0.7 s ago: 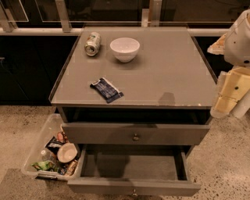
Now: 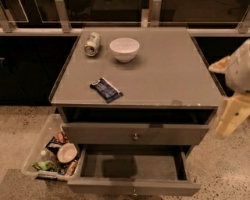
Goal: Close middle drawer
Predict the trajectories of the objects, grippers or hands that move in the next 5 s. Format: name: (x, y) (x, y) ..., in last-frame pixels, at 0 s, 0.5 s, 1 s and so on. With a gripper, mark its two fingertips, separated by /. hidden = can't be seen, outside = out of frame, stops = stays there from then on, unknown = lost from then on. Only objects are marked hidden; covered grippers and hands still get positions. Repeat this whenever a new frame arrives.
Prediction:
robot gripper: (209, 69)/(220, 134) (204, 109)/(211, 177) (199, 148)/(203, 196) (195, 174)/(198, 198) (195, 178)/(198, 198) outside outside outside outside outside outside

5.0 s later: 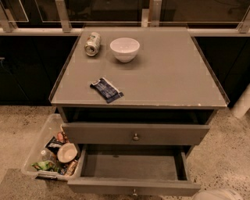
grey drawer with metal knob: (134, 170) (134, 170) (134, 170) (134, 170) (134, 170) (134, 170) (134, 170) (134, 170) (134, 168) (134, 159) (134, 148)
robot gripper: outside outside outside outside outside outside outside outside (167, 187)/(164, 198) (166, 179)/(162, 198) (161, 167)/(158, 196)

